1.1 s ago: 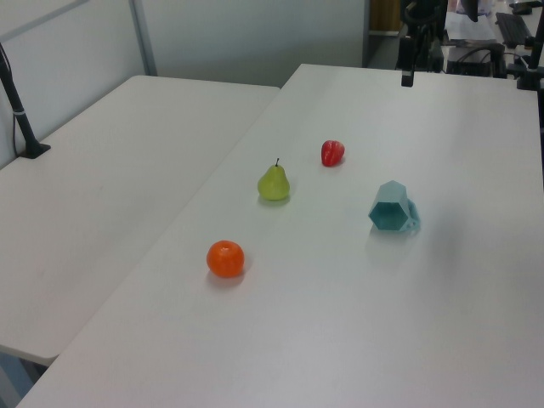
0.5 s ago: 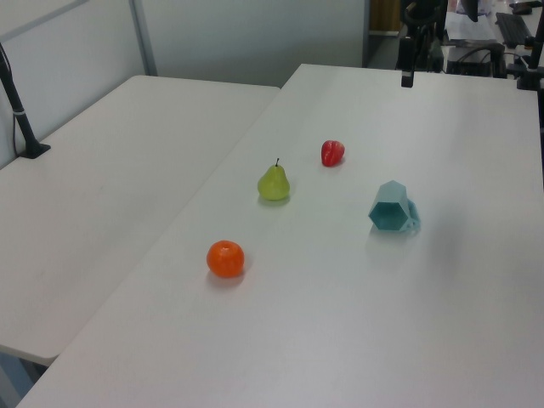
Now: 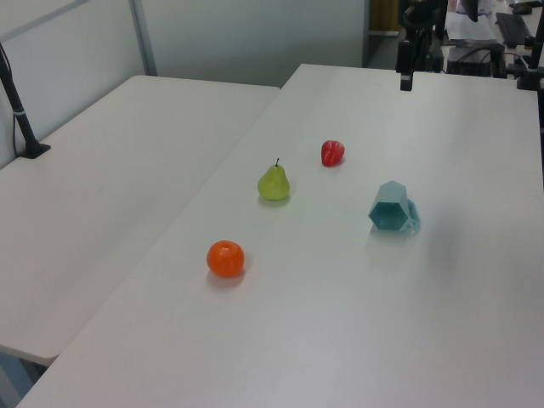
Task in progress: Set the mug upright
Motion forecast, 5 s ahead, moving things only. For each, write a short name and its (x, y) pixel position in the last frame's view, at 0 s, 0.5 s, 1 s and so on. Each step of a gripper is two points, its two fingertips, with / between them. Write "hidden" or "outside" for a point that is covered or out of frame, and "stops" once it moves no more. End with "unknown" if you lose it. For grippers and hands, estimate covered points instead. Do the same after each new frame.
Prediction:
teal hexagonal mug: (393, 207) (393, 207) (393, 207) (393, 207) (393, 207) (393, 210) (392, 211) (391, 201) (387, 176) (380, 171) (373, 185)
gripper: (423, 72)/(410, 90) (414, 95)/(407, 117) (410, 126)/(406, 161) (407, 155)/(402, 197) (398, 182)/(394, 223) (395, 182)/(390, 213) (397, 189)/(396, 194) (394, 177)/(393, 181) (394, 158)/(393, 162) (380, 158)/(379, 161) (370, 173)/(371, 176)

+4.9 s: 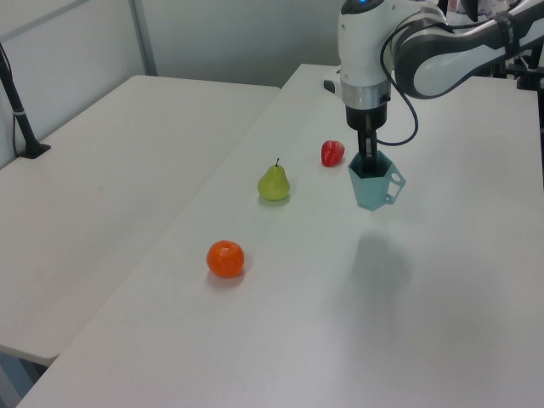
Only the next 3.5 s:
teal hexagonal mug: (373, 180) (371, 203) (365, 213) stops
gripper: (372, 169)/(372, 172) (365, 192)/(366, 194) (357, 201)/(359, 203) (358, 205)/(360, 209) (356, 182)/(367, 199) (375, 112)/(372, 132) (420, 51)/(412, 66) (431, 53)/(422, 68)

